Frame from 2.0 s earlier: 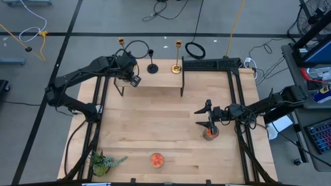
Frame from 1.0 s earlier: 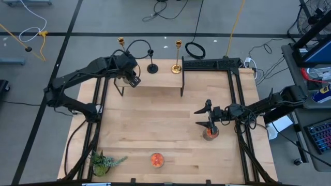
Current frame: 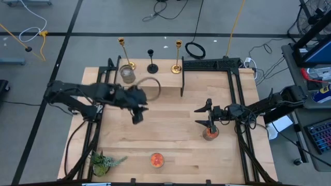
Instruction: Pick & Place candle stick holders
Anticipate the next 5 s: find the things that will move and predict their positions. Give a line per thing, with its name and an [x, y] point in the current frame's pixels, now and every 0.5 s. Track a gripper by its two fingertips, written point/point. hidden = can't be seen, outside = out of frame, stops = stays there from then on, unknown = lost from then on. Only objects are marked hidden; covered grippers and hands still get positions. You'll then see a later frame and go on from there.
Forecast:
orange candle in glass jar: [157, 160] [157, 160] [157, 160] [157, 160] [157, 160] [157, 152] [157, 112] [155, 86] [151, 76] [149, 76] [148, 77]
robot's left gripper: [148, 104]/[148, 108] [158, 129]/[158, 134] [159, 149]/[157, 153] [161, 152]/[159, 157] [159, 151]/[158, 153] [160, 144]/[160, 144] [158, 107]/[158, 107] [148, 74]/[148, 75] [145, 70]/[145, 70] [143, 68]/[144, 68] [145, 66]/[146, 67]

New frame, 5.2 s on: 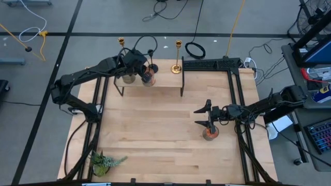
robot's left gripper: [145, 66]/[146, 67] [148, 73]/[149, 74] [146, 98]/[146, 99] [141, 118]/[141, 119] stops
robot's right gripper: [194, 121]/[193, 112] [194, 120]/[193, 112] [199, 133]/[193, 123] [193, 136]/[191, 126] [203, 141]/[199, 133] [209, 142]/[206, 136] [203, 137]/[201, 133] [211, 131]/[209, 127] [208, 130]/[207, 126] [207, 130]/[205, 127] [202, 129]/[202, 129]

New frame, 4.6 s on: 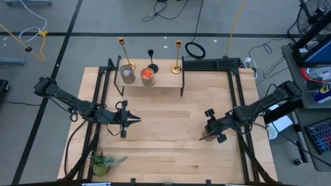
orange candle in glass jar: [209, 134] [204, 137] [200, 138] [200, 138] [200, 139] [201, 140] [195, 137] [181, 117] [174, 90] [176, 78] [176, 75]
robot's right gripper: [206, 129]/[205, 128] [201, 129]/[201, 129] [198, 131]/[198, 131] [197, 133]/[196, 130] [198, 132]/[197, 128] [197, 133]/[196, 130] [194, 134]/[194, 134] [182, 112]/[182, 112] [175, 74]/[175, 74] [179, 67]/[179, 67] [182, 67]/[182, 67]

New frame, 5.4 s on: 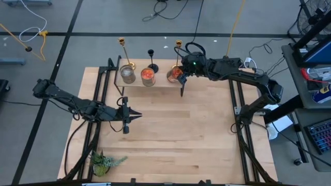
robot's left gripper: [142, 114]/[142, 116] [142, 114]/[142, 116] [142, 114]/[142, 116] [142, 114]/[142, 116] [140, 117]/[140, 119] [133, 114]/[133, 116] [130, 113]/[130, 115] [130, 108]/[130, 109] stops
robot's right gripper: [180, 66]/[180, 66] [180, 66]/[180, 66] [178, 65]/[179, 64] [177, 68]/[178, 65] [184, 72]/[185, 69] [187, 90]/[188, 87] [197, 95]/[198, 92] [201, 103]/[202, 100] [203, 103]/[204, 100] [204, 108]/[204, 105] [206, 110]/[205, 108]

